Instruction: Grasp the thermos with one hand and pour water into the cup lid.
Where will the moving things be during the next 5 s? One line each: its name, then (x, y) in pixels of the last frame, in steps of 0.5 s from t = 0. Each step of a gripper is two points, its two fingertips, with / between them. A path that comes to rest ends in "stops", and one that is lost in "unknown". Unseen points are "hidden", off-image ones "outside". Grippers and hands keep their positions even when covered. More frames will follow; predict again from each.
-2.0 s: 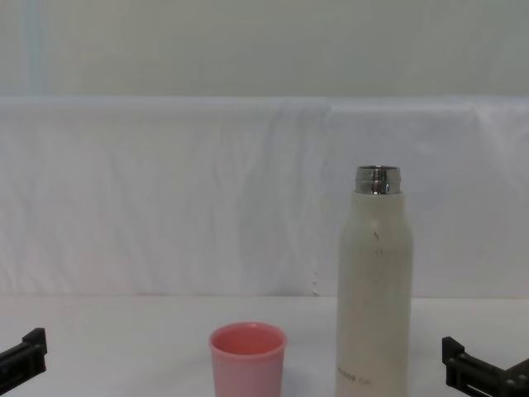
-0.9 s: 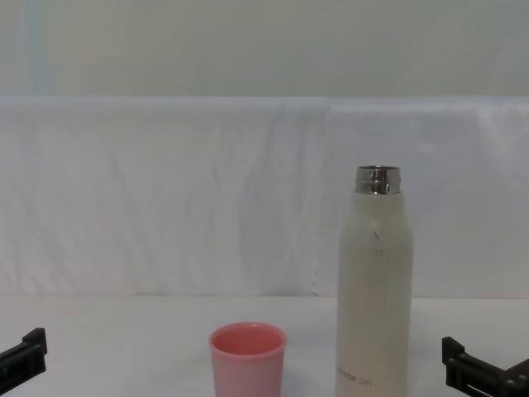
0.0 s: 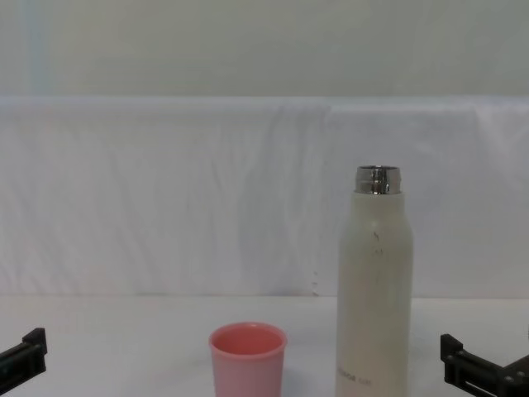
robot's right gripper: (444, 334)/outside (439, 328)/(522, 315) (413, 321)/(489, 307) (398, 311)/(469, 299) (377, 309)/(445, 298) (362, 300)/(429, 289) (355, 289)/(422, 280) (355, 284)/(422, 276) (350, 280)/(416, 272) (347, 280)/(413, 272) (346, 279)/(412, 271)

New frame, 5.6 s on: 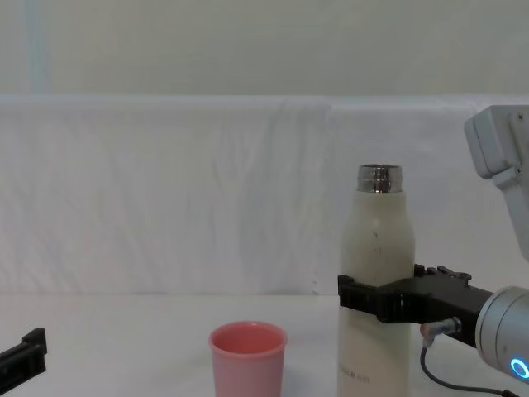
cream thermos with steel neck: (376, 293) (377, 292) (379, 291) (379, 291) (379, 291) (387, 283) (406, 260) (422, 249) (409, 251) (399, 258) (388, 265)
robot's right gripper: (341, 278)/(406, 269) (340, 279)/(404, 270) (340, 277)/(404, 268) (341, 277)/(402, 269) (341, 277)/(402, 269) (348, 271)/(409, 263) (367, 249)/(430, 235) (380, 249)/(442, 222) (369, 259)/(427, 221) (364, 270)/(416, 221) (356, 283)/(400, 225)

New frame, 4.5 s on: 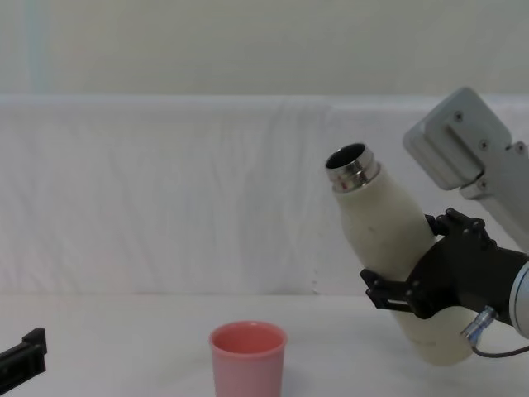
cream thermos with steel neck: (399, 258) (388, 265) (379, 275) (375, 282) (373, 288) (373, 292) (372, 293) (371, 294) (369, 295) stops
robot's right gripper: (364, 270)/(416, 221) (356, 283)/(400, 225) (351, 298)/(385, 234) (348, 307)/(377, 240) (346, 314)/(369, 245) (347, 320)/(365, 249) (348, 323)/(361, 250) (350, 324)/(359, 251) (348, 326)/(355, 252) stops

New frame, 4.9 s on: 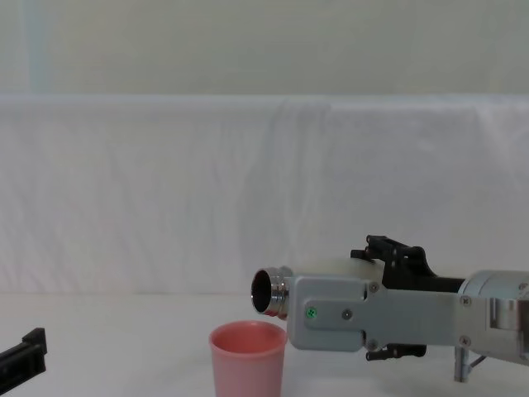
robot's right gripper: (349, 330)/(353, 256) (354, 328)/(355, 255) (354, 323)/(355, 250) (357, 322)/(356, 250) (356, 320)/(353, 248) stops

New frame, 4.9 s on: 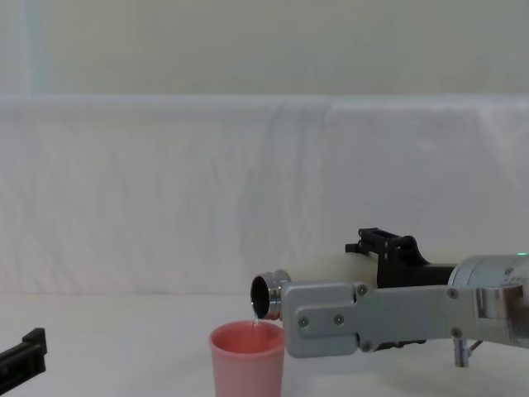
cream thermos with steel neck: (365, 292) (368, 285) (388, 262) (405, 244) (412, 246) (409, 252) (396, 266) (386, 279) (378, 291) (379, 295) (380, 296)
robot's right gripper: (352, 323)/(348, 250) (352, 316)/(352, 243) (356, 284)/(378, 215) (378, 258)/(419, 199) (386, 245)/(443, 205) (368, 253)/(428, 227) (354, 257)/(414, 240) (346, 267)/(405, 254) (339, 278)/(398, 267) (340, 282)/(399, 273) (342, 283)/(401, 274)

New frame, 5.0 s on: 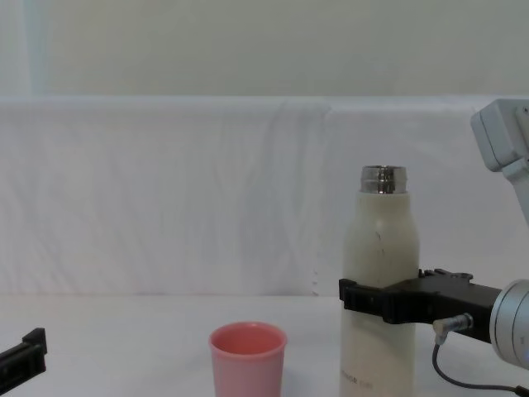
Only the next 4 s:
robot's right gripper: (342, 283)/(401, 274) (341, 284)/(403, 274) (340, 284)/(402, 274) (345, 286)/(407, 277) (362, 287)/(425, 280) (368, 297)/(435, 289) (354, 319)/(422, 307) (332, 328)/(400, 318) (335, 327)/(403, 317)

